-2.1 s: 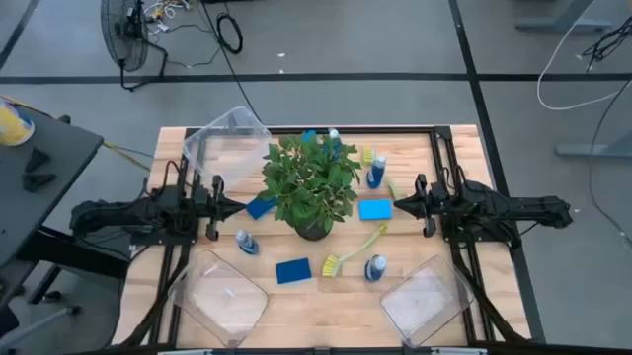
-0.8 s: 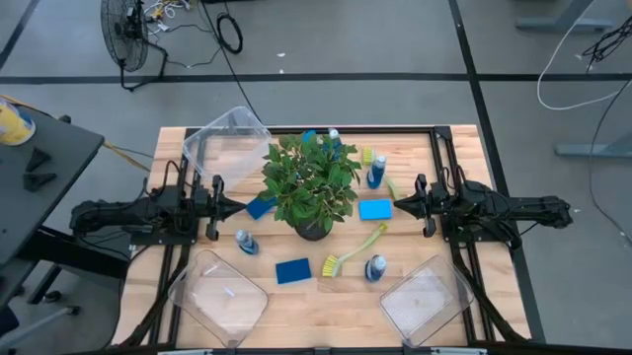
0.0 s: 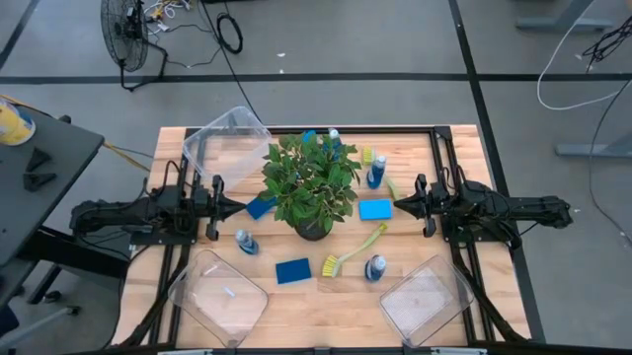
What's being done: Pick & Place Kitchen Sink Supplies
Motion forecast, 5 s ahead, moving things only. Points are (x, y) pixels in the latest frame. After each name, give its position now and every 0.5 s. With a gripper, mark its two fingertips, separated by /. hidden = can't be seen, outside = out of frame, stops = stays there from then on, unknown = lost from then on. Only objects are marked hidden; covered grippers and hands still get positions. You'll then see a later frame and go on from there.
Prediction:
robot's left gripper: (247, 206)/(247, 207) (247, 206)/(247, 207) (247, 206)/(247, 207) (247, 202)/(247, 203) (241, 195)/(241, 196) (234, 184)/(234, 185) (223, 177)/(223, 177) (221, 171)/(221, 172) (216, 171)/(215, 171) (189, 155)/(189, 155) (187, 149)/(187, 150)
robot's right gripper: (394, 204)/(394, 204) (394, 204)/(394, 204) (394, 204)/(394, 204) (394, 197)/(394, 196) (394, 196)/(394, 195) (407, 179)/(407, 179) (430, 164)/(430, 164) (440, 153)/(439, 153) (442, 146)/(442, 145) (443, 139)/(443, 139) (425, 144)/(425, 144)

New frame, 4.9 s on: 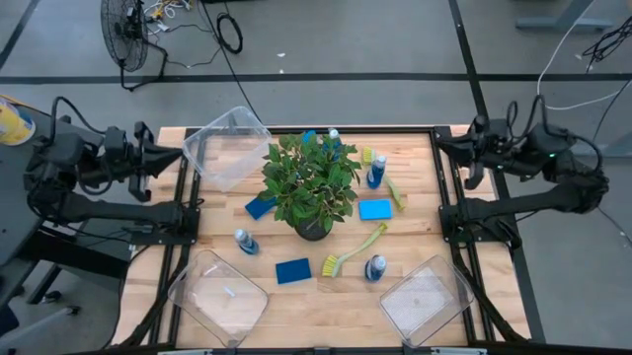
robot's left gripper: (187, 151)/(187, 152) (186, 142)/(186, 143) (207, 146)/(207, 147) (236, 157)/(237, 161) (239, 165)/(241, 180) (241, 189)/(238, 205) (249, 204)/(246, 220) (248, 220)/(242, 236) (237, 233)/(229, 248) (236, 232)/(228, 248) (242, 223)/(235, 239)
robot's right gripper: (429, 143)/(429, 142) (415, 146)/(415, 146) (414, 143)/(415, 141) (412, 145)/(414, 141) stops

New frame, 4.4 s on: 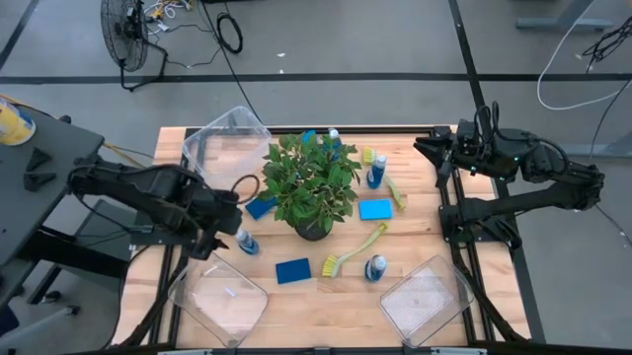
robot's left gripper: (236, 232)/(229, 248) (241, 227)/(234, 243) (242, 222)/(236, 239) (243, 224)/(237, 240) (225, 218)/(221, 234) (223, 217)/(221, 233) (236, 224)/(233, 240) (241, 225)/(238, 241) (245, 229)/(241, 244) stops

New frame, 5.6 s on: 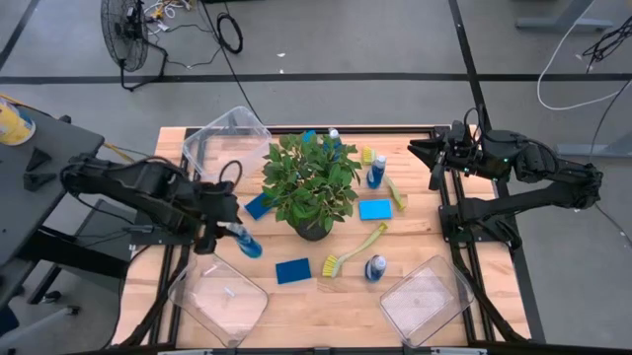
blue dish soap bottle: (246, 242) (221, 261) (204, 269) (208, 276) (204, 281) (207, 284) (204, 290) (193, 298) stops
robot's left gripper: (240, 226)/(237, 236) (219, 243)/(213, 254) (211, 258)/(206, 268) (212, 265)/(208, 275) (211, 265)/(209, 276) (213, 263)/(211, 274) (203, 281)/(200, 293) (192, 289)/(187, 300) (192, 291)/(187, 302) (187, 292)/(180, 307) (187, 291)/(176, 312)
robot's right gripper: (406, 147)/(409, 143) (406, 147)/(409, 143) (401, 150)/(403, 145) (395, 152)/(397, 147) (391, 154)/(394, 149) (391, 152)/(393, 147) (391, 152)/(393, 147) (389, 152)/(392, 147) stops

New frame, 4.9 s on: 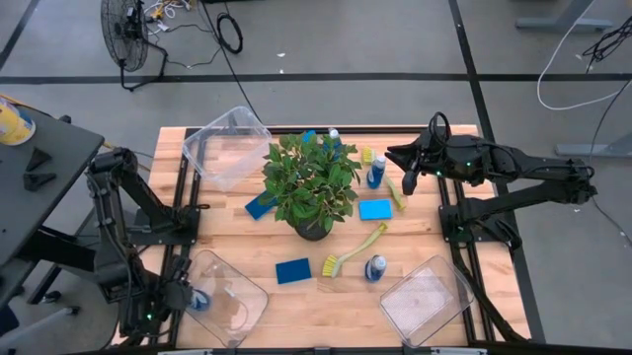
robot's left gripper: (188, 290)/(178, 310) (196, 277)/(185, 299) (223, 227)/(223, 244) (238, 210)/(243, 224) (239, 232)/(241, 246) (252, 219)/(255, 231) (241, 203)/(245, 214) (240, 179)/(245, 190) (239, 168)/(245, 178) stops
robot's right gripper: (385, 154)/(387, 149) (383, 158)/(386, 153) (386, 171)/(387, 166) (389, 170)/(391, 165) (389, 171)/(391, 166) (389, 171)/(391, 166) (390, 170)/(392, 165) (393, 161)/(400, 152) (387, 165)/(397, 151) (389, 168)/(397, 154) (388, 161)/(396, 147)

